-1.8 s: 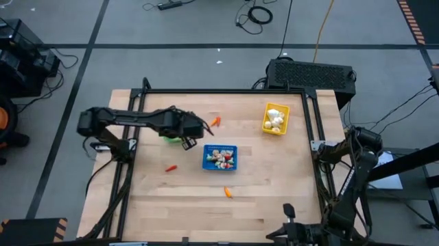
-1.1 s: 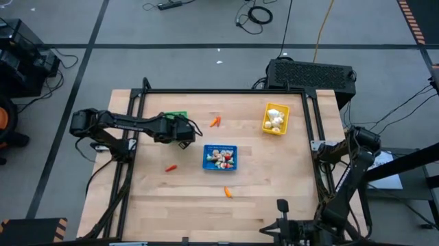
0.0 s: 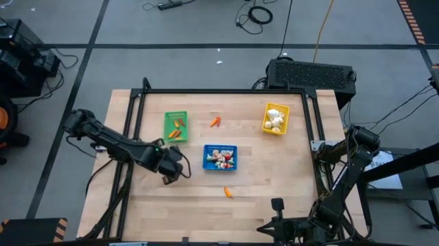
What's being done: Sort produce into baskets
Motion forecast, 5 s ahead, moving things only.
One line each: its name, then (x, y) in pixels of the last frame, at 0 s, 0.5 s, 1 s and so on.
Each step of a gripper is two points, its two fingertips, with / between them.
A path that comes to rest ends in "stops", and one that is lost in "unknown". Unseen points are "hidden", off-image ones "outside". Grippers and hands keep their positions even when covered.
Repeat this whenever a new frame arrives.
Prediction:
robot's left gripper: (170, 157)/(173, 164) (169, 164)/(171, 170) (170, 165)/(172, 171) (172, 169)/(172, 171) (180, 158)/(181, 159) (177, 133)/(178, 133) (174, 128)/(178, 130) (191, 131)/(195, 135) (220, 173)/(220, 182) (241, 199)/(238, 207) (239, 193)/(236, 200)

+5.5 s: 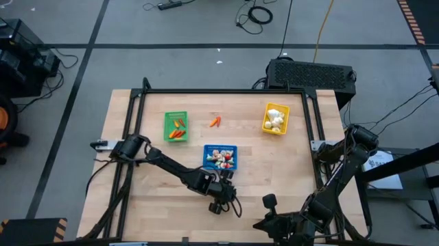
robot's left gripper: (233, 190)/(231, 197) (230, 192)/(228, 198) (233, 197)/(232, 198) (217, 165)/(217, 167) (189, 134)/(190, 135) (175, 120)/(176, 121) (175, 115)/(181, 119) (205, 119)/(209, 123) (213, 121)/(217, 126) (211, 121)/(215, 125) (210, 123)/(213, 126)
robot's right gripper: (253, 226)/(253, 226) (253, 226)/(253, 226) (253, 226)/(253, 226) (253, 225)/(253, 225) (249, 208)/(249, 208) (245, 197)/(245, 197) (247, 200)/(247, 200) (248, 201)/(248, 201) (252, 201)/(252, 201) stops

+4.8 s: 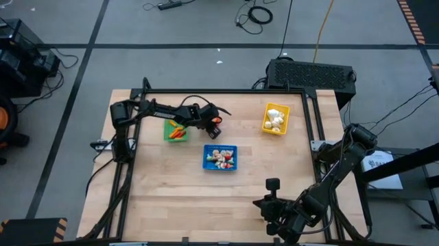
orange chili pepper: (214, 122) hidden hidden hidden (178, 129) (178, 129) (178, 129) (178, 129) (178, 129) (178, 129) hidden
robot's left gripper: (210, 122)/(214, 126) (210, 121)/(211, 121) (182, 117)/(182, 117) (175, 118)/(179, 122) (194, 114)/(200, 118) (216, 120)/(222, 123) (216, 119)/(222, 122) (217, 121)/(222, 124) (219, 122)/(220, 123) (198, 116)/(199, 117) (175, 126)/(176, 127)

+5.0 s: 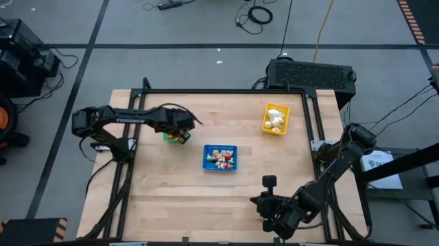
robot's left gripper: (175, 126)/(176, 127) (172, 124)/(175, 128) (174, 120)/(179, 125) (190, 129)/(192, 136) (189, 140)/(188, 147) (182, 146)/(182, 152) (182, 146)/(182, 153) (181, 141)/(182, 147) stops
robot's right gripper: (251, 199)/(251, 199) (250, 198)/(250, 198) (250, 193)/(250, 193) (258, 165)/(258, 165) (270, 159)/(270, 159) (271, 161)/(271, 161) (275, 154)/(275, 154) (277, 158)/(277, 158) (273, 157)/(273, 157) stops

